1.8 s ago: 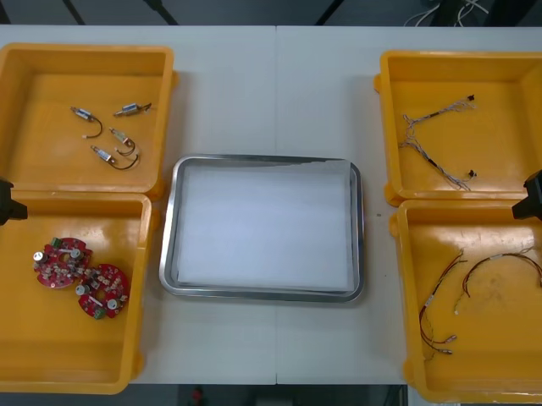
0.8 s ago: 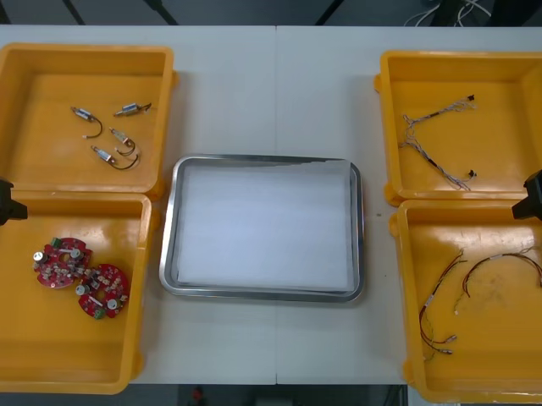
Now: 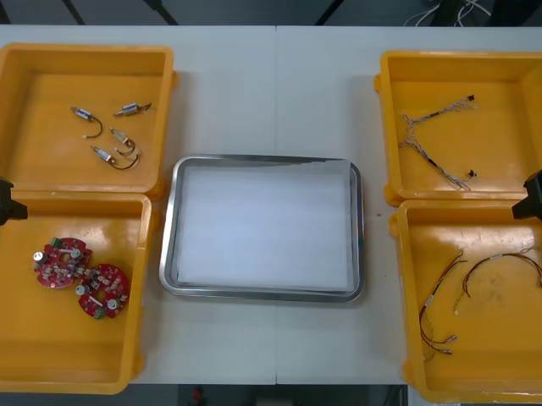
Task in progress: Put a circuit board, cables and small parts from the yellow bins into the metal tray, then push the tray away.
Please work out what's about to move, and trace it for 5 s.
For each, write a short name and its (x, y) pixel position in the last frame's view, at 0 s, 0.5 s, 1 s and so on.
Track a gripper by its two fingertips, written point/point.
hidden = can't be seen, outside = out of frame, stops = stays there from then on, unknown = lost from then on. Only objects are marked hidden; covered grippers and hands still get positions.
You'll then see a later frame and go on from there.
robot's left gripper: (24, 214)/outside (24, 217)/outside (25, 217)/outside (17, 217)/outside outside (14, 231)/outside (31, 244)/(2, 243) (42, 261)/(15, 260) (45, 254)/(18, 253) (53, 254)/(27, 253) (53, 255)/(27, 254)
robot's right gripper: (513, 215)/outside (513, 215)/outside (516, 227)/outside (529, 242)/outside (532, 265)/(540, 239) (520, 259)/(525, 231) (512, 273)/(516, 247) (498, 264)/(503, 239) (493, 270)/(497, 245) (491, 272)/(494, 247) (494, 256)/(496, 248)

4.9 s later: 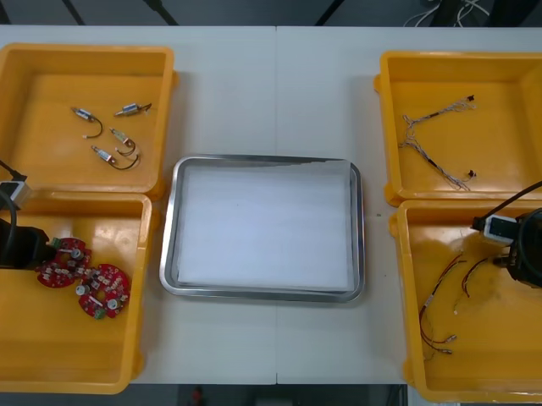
red round circuit board: (62, 262) (62, 262) (61, 262) (58, 261) (42, 259) (19, 232) (40, 208) (88, 196) (162, 206) (209, 222) (213, 233)
red, black and yellow cable: (500, 269) (499, 261) (517, 251) (530, 228) (533, 217) (505, 213) (479, 211) (462, 209) stops
robot's left gripper: (55, 254)/(29, 253) (51, 256)/(25, 255) (49, 257)/(26, 257) (42, 258)/(34, 258) (27, 256)/(18, 256) outside outside (66, 198)/(55, 201) (142, 208)/(132, 210) (191, 221)/(181, 224) (195, 230)/(186, 233)
robot's right gripper: (493, 261)/(496, 245) (496, 253)/(496, 252) (527, 246)/(527, 245) outside outside (521, 215)/(521, 215) (473, 213)/(474, 213) stops

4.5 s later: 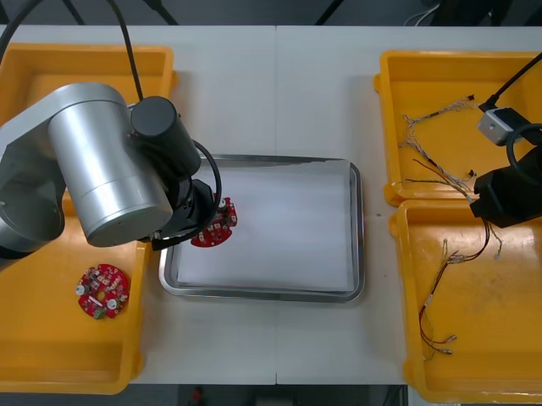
red round circuit board: (209, 222) (213, 233) (217, 243) (216, 247) (216, 251) stops
red, black and yellow cable: (462, 209) (462, 209) (463, 209) (464, 210) (465, 211) (458, 220) (414, 256) (356, 272) (317, 269) (299, 266) (290, 266)
robot's left gripper: (191, 221)/(181, 224) (195, 230)/(186, 233) (203, 249)/(194, 251) (202, 255)/(194, 257) (204, 250)/(186, 253) (188, 241)/(158, 248) (86, 167)/(51, 185) (19, 120)/outside outside (41, 71)/(21, 93) (74, 78)/(57, 98)
robot's right gripper: (473, 212)/(473, 212) (473, 212)/(473, 212) (473, 212)/(473, 212) (473, 212)/(473, 212) (473, 212)/(473, 212) (478, 212)/(479, 212) (430, 252)/(430, 252) (361, 265)/(361, 265) (319, 262)/(319, 262) (299, 255)/(299, 254) (297, 269)/(298, 242)

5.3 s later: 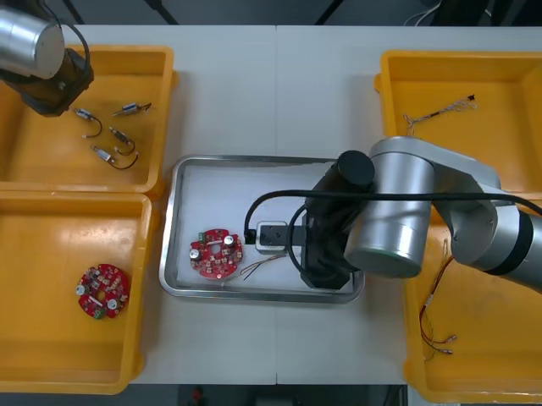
small silver cylinder with black wire: (87, 119) (87, 119) (86, 119) (81, 121) (81, 123) (77, 120) (70, 120) (94, 117) (129, 125) (156, 155) (181, 177)
twisted grey-white cable: hidden (437, 165) (437, 165) (437, 165) (437, 165) (437, 165) (437, 165) (437, 165) (438, 165) (443, 162) (462, 151)
robot's left gripper: (85, 88)/(69, 107) (89, 99)/(72, 116) (90, 111)/(72, 127) (92, 115)/(76, 130) (89, 121)/(82, 125) (97, 119)/(90, 123) (81, 123)/(71, 126) (112, 119)/(102, 122) (145, 121)/(136, 126) (169, 148)/(160, 152) (192, 171)/(183, 175)
robot's right gripper: (307, 272)/(308, 243) (334, 231)/(346, 205) (397, 180)/(419, 162) (455, 167)/(478, 154) (475, 155)/(496, 143) (445, 157)/(464, 145) (430, 170)/(448, 158) (425, 171)/(442, 157) (428, 171)/(439, 163) (436, 160)/(437, 159) (462, 150)/(462, 150)

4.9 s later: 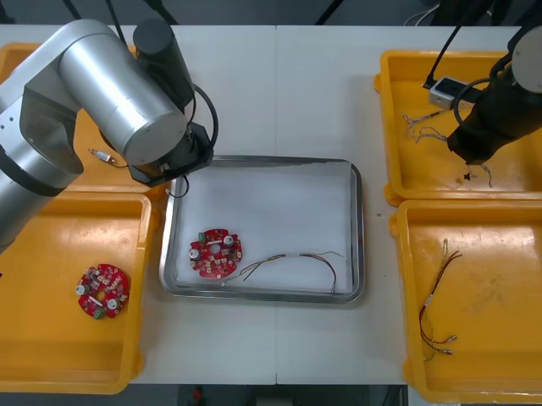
small silver cylinder with black wire: (178, 174) (193, 188) (201, 199) (205, 203) stops
twisted grey-white cable: (459, 153) (473, 140) (478, 133) (477, 131) (476, 131) (448, 132) (384, 159) (329, 194) (307, 203) (308, 211) (308, 225)
robot's left gripper: (189, 168)/(180, 171) (208, 184)/(199, 187) (212, 194)/(204, 196) (215, 196)/(202, 200) (222, 196)/(199, 202) (179, 145)/(149, 159) (119, 96)/(94, 118) (82, 102)/(60, 124) (77, 114)/(57, 135) (84, 120)/(64, 140) (103, 136)/(85, 154)
robot's right gripper: (456, 153)/(457, 152) (482, 141)/(483, 140) (478, 133)/(479, 132) (478, 133)/(479, 132) (478, 133)/(479, 132) (462, 131)/(463, 130) (380, 161)/(380, 160) (329, 206)/(329, 205) (303, 202)/(303, 201) (303, 207)/(303, 204) (318, 225)/(316, 199)

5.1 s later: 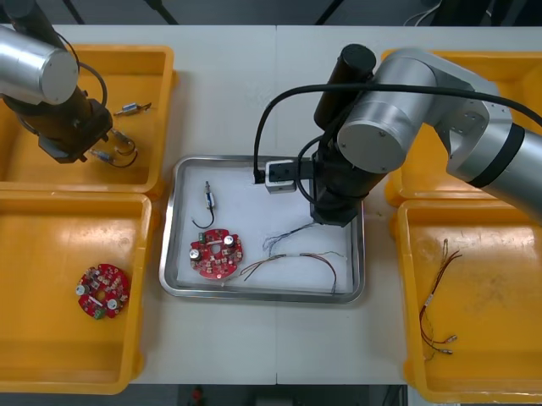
small silver cylinder with black wire: (110, 158) (110, 158) (109, 159) (108, 161) (108, 162) (108, 163) (106, 164) (104, 166) (99, 164) (93, 156) (102, 143)
robot's left gripper: (106, 141)/(87, 159) (113, 151)/(94, 168) (111, 153)/(97, 166) (104, 160)/(104, 160) (111, 157)/(94, 169) (107, 160)/(91, 172) (108, 162)/(92, 173) (109, 168)/(98, 175) (107, 169)/(101, 173) (90, 154)/(83, 158) (91, 137)/(84, 141)
robot's right gripper: (316, 220)/(316, 194) (320, 207)/(321, 181) (366, 180)/(376, 157) (426, 183)/(447, 169) (486, 208)/(516, 203) (505, 236)/(537, 235) stops

